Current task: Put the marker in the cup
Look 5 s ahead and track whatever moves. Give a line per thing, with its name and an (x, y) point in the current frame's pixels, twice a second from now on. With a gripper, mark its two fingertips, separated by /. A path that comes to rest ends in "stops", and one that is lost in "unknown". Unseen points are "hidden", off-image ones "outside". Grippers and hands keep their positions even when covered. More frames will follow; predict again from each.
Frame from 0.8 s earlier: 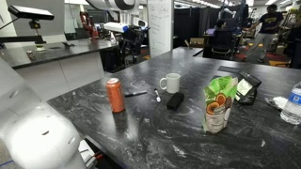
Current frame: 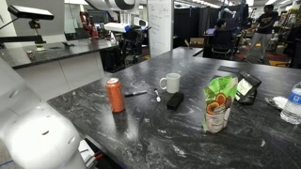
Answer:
white marker with black cap: (157, 95) (157, 95) (157, 95) (157, 95) (157, 95) (157, 95) (157, 95) (157, 95) (157, 95) (157, 95) (155, 85)
gripper: (136, 62)/(125, 59) (146, 65)/(131, 62) (155, 71)/(139, 71) (154, 80)/(138, 79) (158, 86)/(142, 87) (163, 88)/(148, 89) (163, 89)/(149, 90) (162, 90)/(148, 91) (161, 91)/(147, 92) (159, 92)/(151, 93) (157, 93)/(154, 93)

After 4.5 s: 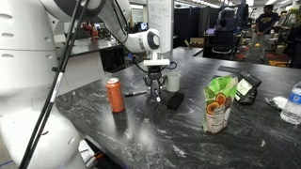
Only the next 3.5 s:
white marker with black cap: (157, 95) (155, 84) (152, 72) (151, 61) (163, 53) (170, 58) (172, 69) (173, 77)
gripper: (159, 92)/(152, 93) (157, 92)/(154, 93) (149, 79)/(146, 79) (153, 57)/(150, 57) (166, 45)/(163, 45) (173, 52)/(171, 52) (176, 64)/(173, 63) (177, 72)/(174, 71)

